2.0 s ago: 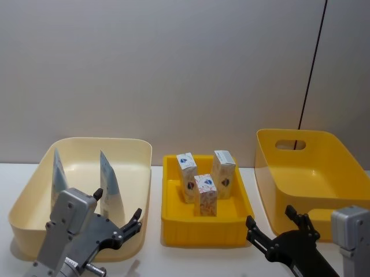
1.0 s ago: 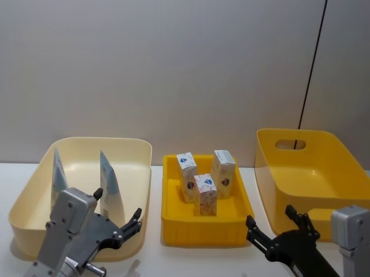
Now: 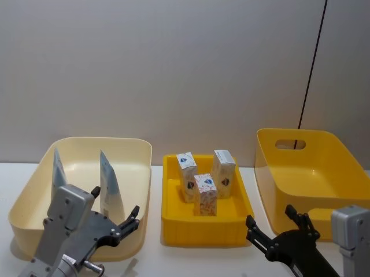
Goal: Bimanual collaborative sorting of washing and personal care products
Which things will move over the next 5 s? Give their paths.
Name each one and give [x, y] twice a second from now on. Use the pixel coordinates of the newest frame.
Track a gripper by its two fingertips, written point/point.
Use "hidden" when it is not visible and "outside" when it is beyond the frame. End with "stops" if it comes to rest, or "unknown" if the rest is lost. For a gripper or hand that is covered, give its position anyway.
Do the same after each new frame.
blue and white cream tube: [112, 194] [112, 193] [112, 191] [113, 188] [114, 188] [121, 188] [121, 185] [124, 169] [141, 155] [174, 153] [205, 159]
robot's left gripper: [97, 187]/[135, 206] [94, 183]/[131, 199] [102, 179]/[137, 194] [104, 175]/[138, 191] [109, 174]/[137, 188] [116, 177]/[130, 183] [117, 177]/[127, 182] [118, 159]/[128, 165] [140, 141]/[149, 148] [174, 139]/[183, 146] [212, 148]/[219, 155]

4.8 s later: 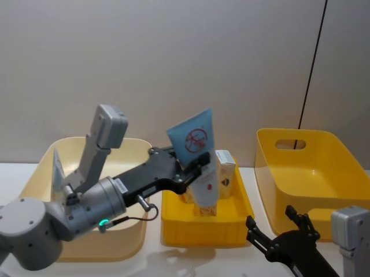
blue and white cream tube: [197, 156] [219, 163] [223, 164] [228, 166] [228, 164] [228, 164] [231, 163] [235, 161] [258, 150] [294, 133] [323, 121]
robot's left gripper: [201, 145]/[209, 152] [222, 151]/[230, 159] [229, 153]/[237, 161] [231, 154]/[239, 162] [232, 154]/[240, 162] [232, 154]/[240, 162] [232, 154]/[240, 162] [228, 149]/[247, 167] [224, 145]/[250, 172] stops
robot's right gripper: [249, 218]/[287, 207] [249, 218]/[287, 207] [248, 221]/[284, 206] [245, 216]/[280, 199] [229, 204]/[266, 185] [215, 198]/[250, 180] [215, 193]/[240, 180] [216, 191]/[238, 180] [245, 180]/[265, 172] [285, 149]/[305, 143] [310, 140]/[331, 137]

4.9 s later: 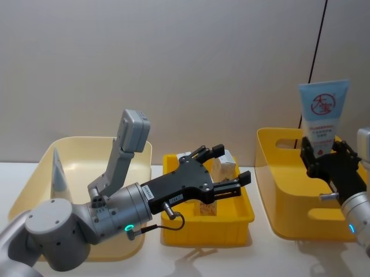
blue and white cream tube: [323, 118] [327, 131] [329, 150] [330, 171] [332, 183] [334, 184] stops
robot's left gripper: [224, 145]/[250, 172] [224, 145]/[250, 172] [224, 145]/[250, 172] [224, 145]/[250, 172] [224, 145]/[250, 172] [224, 145]/[250, 172] [224, 145]/[250, 172] [209, 153]/[237, 178] [178, 166]/[208, 190] [147, 177]/[180, 198] [115, 186]/[151, 206]
robot's right gripper: [307, 139]/[328, 135] [314, 152]/[334, 149] [311, 160]/[333, 158] [303, 164]/[341, 160] [303, 164]/[341, 161] [307, 149]/[346, 146] [320, 120]/[363, 117] [309, 132]/[351, 129] [276, 175]/[316, 168] [250, 215]/[289, 204] [249, 218]/[287, 207]

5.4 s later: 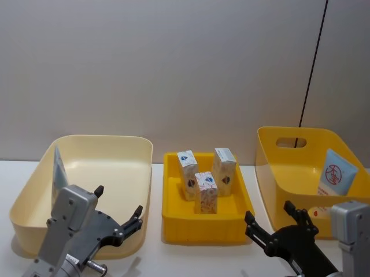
pink patterned carton: [206, 193] [206, 193] [206, 195] [206, 195] [206, 195] [206, 195] [206, 195] [210, 188] [228, 162] [263, 131] [302, 127]
robot's right gripper: [247, 216]/[285, 205] [239, 206]/[276, 194] [223, 195]/[258, 184] [203, 191]/[236, 179] [189, 192]/[222, 180] [188, 193]/[218, 182] [195, 190]/[210, 185] [199, 186]/[213, 182] [217, 153]/[231, 149] [261, 106]/[277, 104] [299, 113]/[317, 112]

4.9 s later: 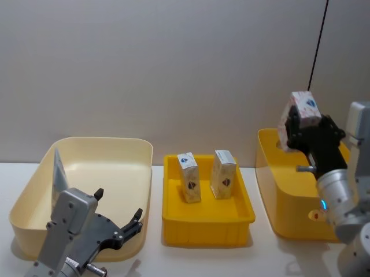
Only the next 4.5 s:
pink patterned carton: [298, 122] [317, 148] [310, 160] [297, 185] [295, 197] [287, 197] [289, 198] stops
robot's right gripper: [295, 108]/[312, 107] [311, 134]/[329, 133] [305, 147]/[322, 146] [295, 151]/[322, 149] [287, 152]/[327, 150] [279, 140]/[319, 138] [271, 133]/[310, 129] [265, 159]/[304, 153] [255, 196]/[294, 186] [249, 218]/[287, 207]

